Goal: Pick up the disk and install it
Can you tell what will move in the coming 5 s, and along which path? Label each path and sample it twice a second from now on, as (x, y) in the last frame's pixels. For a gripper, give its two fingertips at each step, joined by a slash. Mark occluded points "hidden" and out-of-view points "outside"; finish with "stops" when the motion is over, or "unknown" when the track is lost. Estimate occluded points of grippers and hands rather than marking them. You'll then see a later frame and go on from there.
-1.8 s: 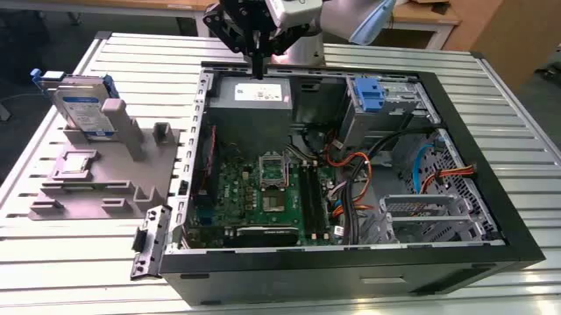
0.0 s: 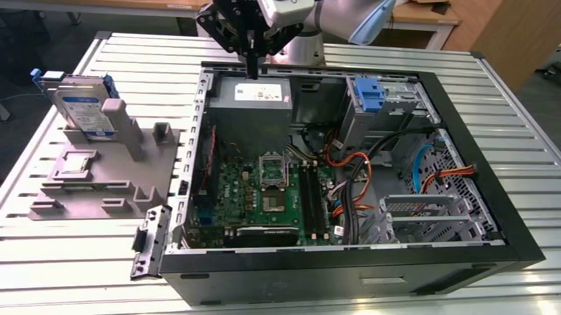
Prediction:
gripper: (254, 76)/(254, 76) (252, 76)/(252, 76) (251, 77)/(251, 77) (250, 77)/(250, 77) (247, 77)/(247, 77) (246, 77)/(246, 77) (245, 78)/(245, 78) stops

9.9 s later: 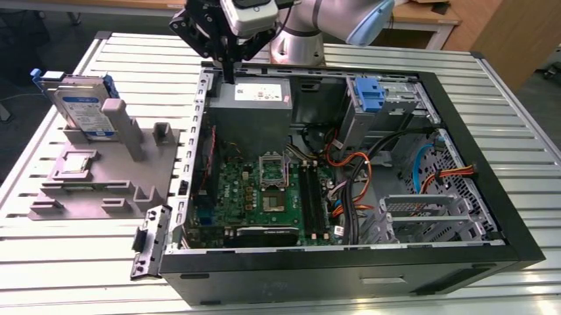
gripper: (231, 81)/(231, 81) (231, 81)/(231, 81) (222, 91)/(222, 91) (221, 92)/(221, 92) (219, 98)/(219, 98) (219, 98)/(219, 98) (219, 98)/(219, 98) (217, 98)/(217, 98) (217, 95)/(217, 95) (214, 95)/(214, 95) (211, 95)/(211, 95)

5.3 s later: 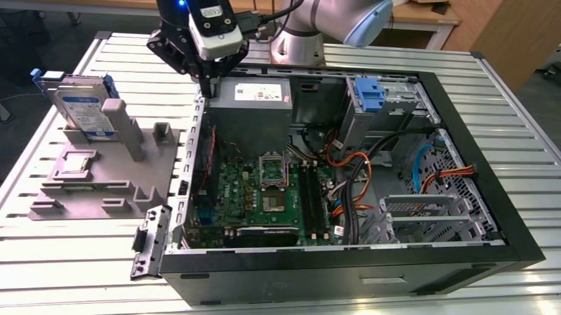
gripper: (210, 95)/(209, 95) (209, 95)/(209, 95) (209, 95)/(209, 95) (208, 95)/(208, 95) (205, 94)/(204, 94) (201, 94)/(201, 94) (200, 94)/(200, 94) (197, 94)/(197, 94) (197, 94)/(197, 94) (195, 94)/(195, 94) (192, 94)/(192, 94)

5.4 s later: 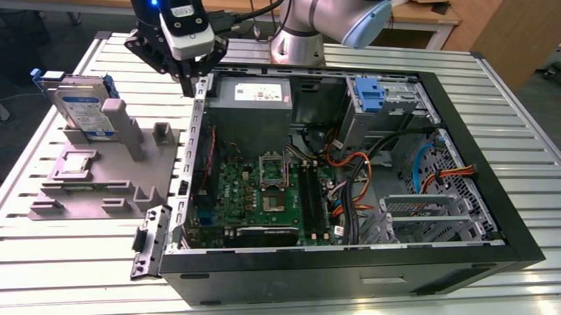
gripper: (192, 94)/(191, 94) (190, 94)/(190, 94) (189, 94)/(189, 94) (189, 94)/(189, 94) (189, 94)/(188, 94) (188, 94)/(188, 94) (188, 94)/(187, 94) (186, 94)/(186, 94) (184, 94)/(183, 94) stops

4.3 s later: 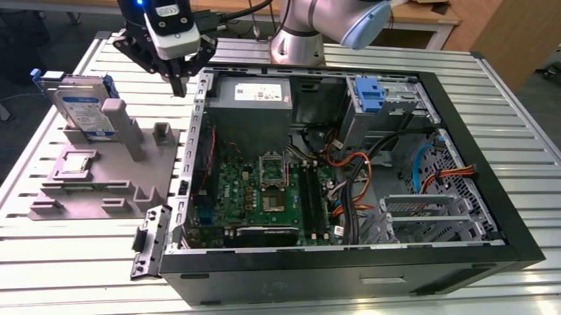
gripper: (182, 94)/(182, 94) (180, 94)/(180, 94) (180, 94)/(180, 94) (180, 94)/(180, 94) (177, 94)/(176, 94) (174, 94)/(174, 94) (173, 94)/(173, 94) (172, 94)/(172, 94) (170, 94)/(170, 94) stops

